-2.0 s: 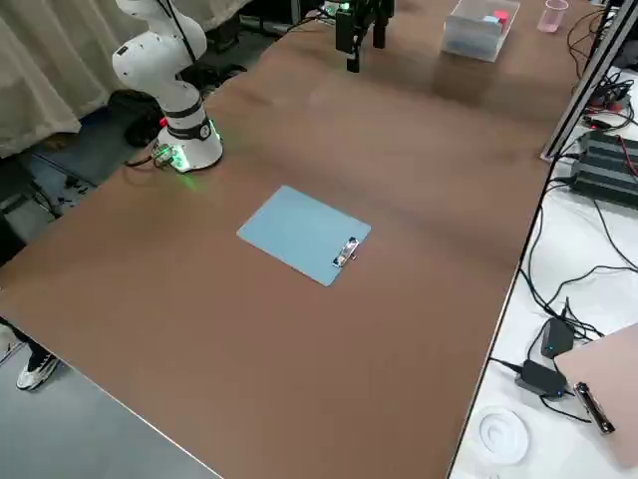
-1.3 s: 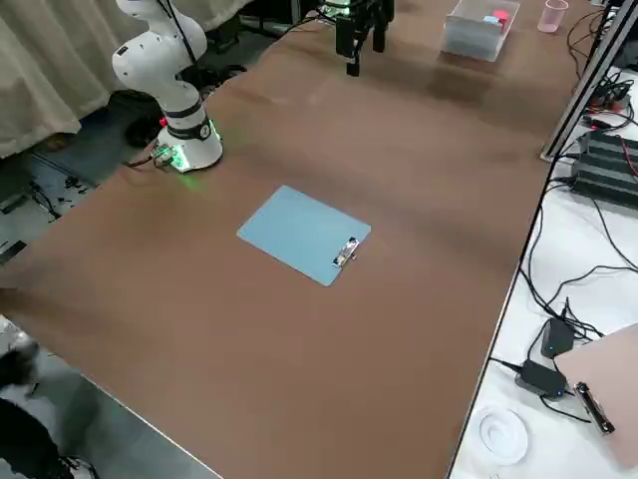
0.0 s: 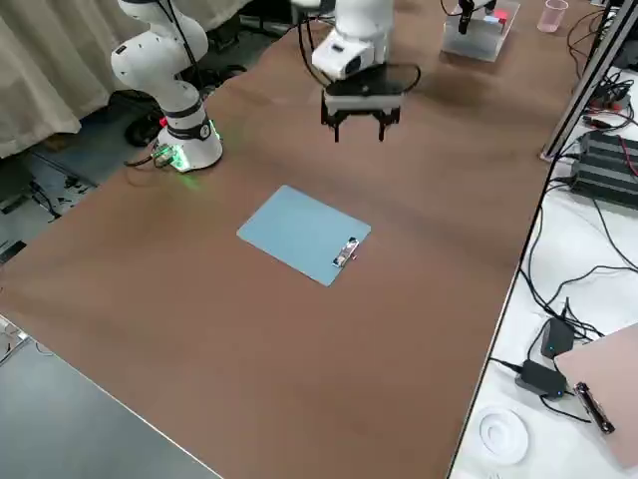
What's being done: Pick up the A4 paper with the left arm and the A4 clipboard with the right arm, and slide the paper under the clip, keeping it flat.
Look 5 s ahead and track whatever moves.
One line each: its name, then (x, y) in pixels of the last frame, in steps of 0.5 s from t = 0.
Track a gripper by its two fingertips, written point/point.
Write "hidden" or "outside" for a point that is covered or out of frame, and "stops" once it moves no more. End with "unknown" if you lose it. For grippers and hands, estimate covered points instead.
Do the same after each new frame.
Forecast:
light blue clipboard: (304, 235) (304, 235) (304, 235) (304, 235) (304, 235) (304, 235) (304, 235) (304, 235) (304, 237) (304, 238) (316, 218)
white paper sheet: (473, 35) (473, 35) (474, 34) (476, 32) (476, 27) (475, 18) (473, 9) (469, 5) (463, 6) (458, 6) (457, 5)
robot's left gripper: (464, 31)/(470, 14) (464, 34)/(469, 20) (467, 31)/(469, 23) (470, 27)/(470, 26) outside outside outside outside outside stops
robot's right gripper: (338, 138)/(378, 138) (332, 186)/(365, 191) (330, 225)/(358, 231) (335, 238)/(362, 245) (338, 245)/(364, 252) (338, 246)/(363, 255) (337, 248)/(361, 256) (337, 248)/(360, 256) (340, 250)/(358, 256) (345, 251)/(355, 254) (349, 252)/(352, 253)

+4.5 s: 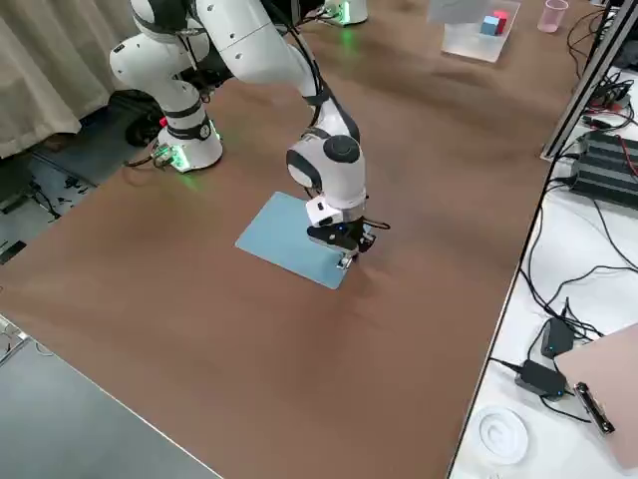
light blue clipboard: (304, 238) (316, 218) (329, 197) (352, 156) (378, 110) (395, 90) (401, 90) (403, 92) stops
white paper sheet: (458, 6) (457, 5) (456, 3) (455, 3) (453, 4) (454, 6) (456, 9) (459, 12) (461, 15) (466, 20) (476, 23)
robot's right gripper: (345, 251)/(355, 254) (349, 252)/(352, 253) (373, 233)/(375, 234) (406, 186)/(408, 186) (429, 127)/(431, 127) (437, 108)/(439, 108) (446, 98)/(448, 98) (444, 104)/(445, 104) (440, 104)/(448, 103) (435, 101)/(456, 97) (438, 96)/(462, 91)

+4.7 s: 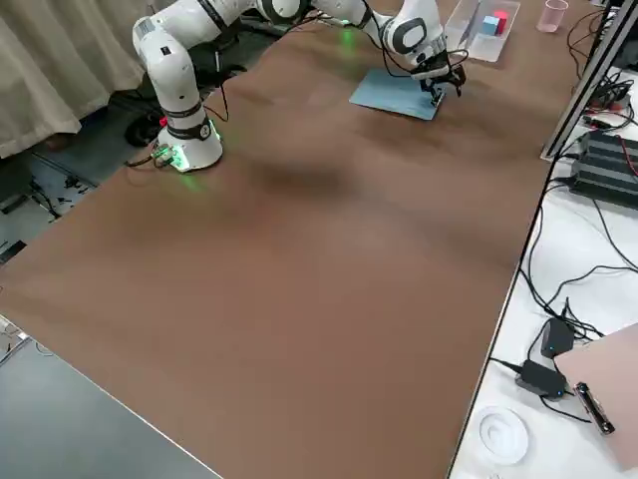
white paper sheet: (468, 22) (481, 24) (494, 27) (488, 42) (469, 65) (463, 75) (458, 78) (442, 80) (426, 82) (423, 86) (421, 89)
robot's left gripper: outside outside outside outside (476, 33)/(476, 33) (479, 40)/(478, 40) (460, 45)/(460, 45) (434, 56)/(433, 56) (410, 56)/(409, 56) (399, 61)/(398, 61) (405, 62)/(404, 62)
robot's right gripper: (436, 99)/(458, 94) (441, 94)/(465, 88) (454, 88)/(482, 79) (444, 102)/(475, 90) (408, 100)/(437, 87) (366, 111)/(395, 93) (357, 95)/(384, 75) (346, 80)/(369, 59) (347, 81)/(369, 59) (341, 85)/(364, 63) (342, 85)/(364, 63)

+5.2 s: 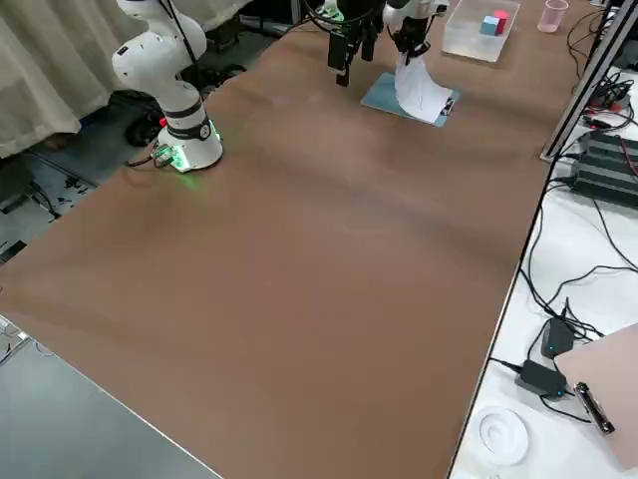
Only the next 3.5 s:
white paper sheet: (420, 91) (422, 92) (417, 94) (410, 95) (404, 97) stops
robot's left gripper: (410, 63)/(410, 63) (417, 64)/(417, 64) (424, 65)/(416, 62) (436, 47)/(412, 39) (459, 10)/(437, 1) outside outside outside

